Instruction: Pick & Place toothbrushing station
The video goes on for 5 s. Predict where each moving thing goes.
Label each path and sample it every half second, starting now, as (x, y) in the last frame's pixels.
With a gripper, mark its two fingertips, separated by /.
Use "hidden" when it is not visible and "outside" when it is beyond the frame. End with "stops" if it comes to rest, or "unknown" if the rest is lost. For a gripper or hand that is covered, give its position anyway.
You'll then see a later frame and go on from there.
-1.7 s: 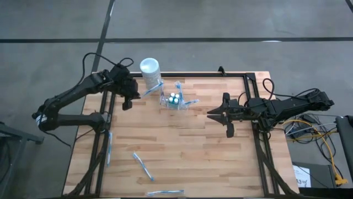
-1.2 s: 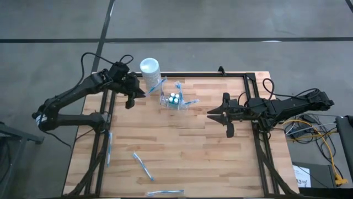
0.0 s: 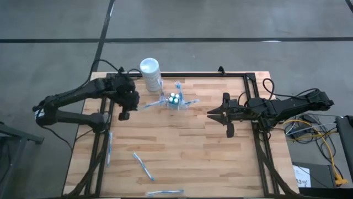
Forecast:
wrapped blue and white toothbrush: (151, 104) (153, 103) (158, 103) (161, 106) (163, 111) stops
robot's left gripper: (138, 108)/(137, 109) (140, 104)/(140, 106) (138, 100)/(138, 102) (143, 103)/(142, 105) (146, 106)/(145, 108) stops
robot's right gripper: (207, 116)/(207, 113) (207, 116)/(207, 113) (207, 116)/(207, 113) (207, 116)/(207, 114) (205, 114)/(205, 112) (190, 124)/(190, 121) (189, 131)/(190, 126) (184, 131)/(186, 124) (183, 138)/(180, 130) (188, 125)/(187, 117) (182, 121)/(181, 113)

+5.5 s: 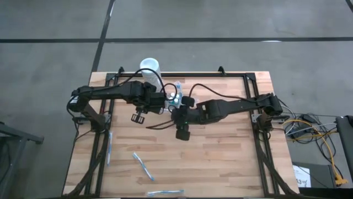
robot's right gripper: (174, 122)/(176, 115) (170, 121)/(172, 114) (169, 121)/(171, 114) (173, 123)/(174, 115) (177, 119)/(177, 112) (175, 117)/(175, 112) (175, 113)/(176, 108) (176, 112)/(176, 107) stops

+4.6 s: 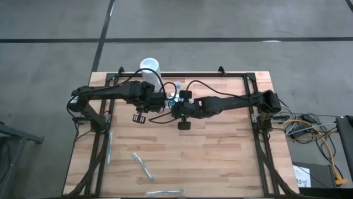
wrapped blue and white toothbrush: (163, 108) (163, 108) (160, 107) (157, 108) (159, 101) (163, 98) (163, 100) (162, 100) (160, 97) (158, 96) (157, 95)
robot's left gripper: (146, 104)/(146, 106) (147, 103)/(146, 107) (147, 100)/(145, 107) (144, 91)/(143, 99) (139, 82)/(141, 91) (143, 86)/(143, 95) (144, 89)/(144, 98) (141, 90)/(142, 99) (136, 83)/(136, 90) (144, 84)/(144, 91) (143, 84)/(144, 91)
robot's right gripper: (176, 109)/(176, 109) (175, 109)/(175, 109) (175, 109)/(175, 109) (175, 109)/(175, 109) (176, 104)/(176, 103) (180, 101)/(180, 100) (182, 104)/(182, 104) (180, 104)/(180, 103) (178, 102)/(178, 101) (174, 101)/(174, 100) (175, 98)/(175, 98)

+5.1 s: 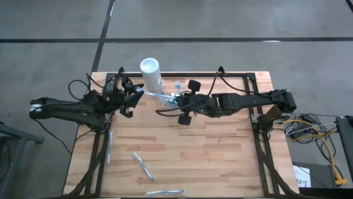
wrapped blue and white toothbrush: (157, 95) (157, 95) (157, 95) (157, 95) (157, 95) (159, 96) (166, 94) (174, 95) (179, 98) (181, 100) (181, 101)
robot's left gripper: (144, 85)/(144, 91) (144, 86)/(144, 89) (144, 86)/(144, 88) (144, 87)/(144, 88) (145, 87)/(145, 88) (148, 89)/(148, 90) (160, 89)/(160, 89) (174, 90)/(175, 91) (182, 93)/(182, 93) (184, 97)/(184, 98) (184, 100)/(184, 101)
robot's right gripper: (175, 98)/(175, 98) (175, 98)/(175, 98) (175, 98)/(175, 98) (174, 101)/(174, 99) (174, 104)/(176, 97) (183, 104)/(185, 97) (191, 100)/(194, 93) (201, 100)/(204, 93) stops

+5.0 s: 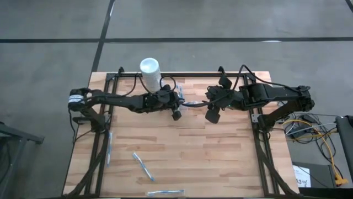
robot's left gripper: (184, 100)/(185, 101) (183, 99)/(184, 101) (183, 99)/(185, 103) (181, 97)/(184, 103) (174, 87)/(178, 94) (162, 84)/(165, 92) (159, 94)/(160, 103) (150, 103)/(150, 111) (140, 113)/(142, 117) (122, 119)/(127, 122) (112, 120)/(119, 122)

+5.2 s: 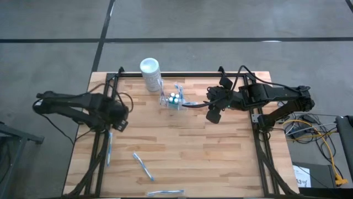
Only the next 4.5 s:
robot's left gripper: (111, 122)/(117, 125) (109, 132)/(116, 135) (113, 135)/(120, 137) (115, 138)/(122, 140) (118, 137)/(124, 140) (115, 137)/(116, 145) (114, 140)/(107, 144) (112, 139)/(105, 142) (116, 139)/(110, 143) (117, 141)/(111, 145)
robot's right gripper: (204, 102)/(207, 95) (204, 104)/(207, 98) (201, 105)/(204, 99) (201, 105)/(203, 98) (201, 105)/(203, 99) (201, 105)/(203, 99) (201, 105)/(203, 99) (196, 104)/(199, 98) stops

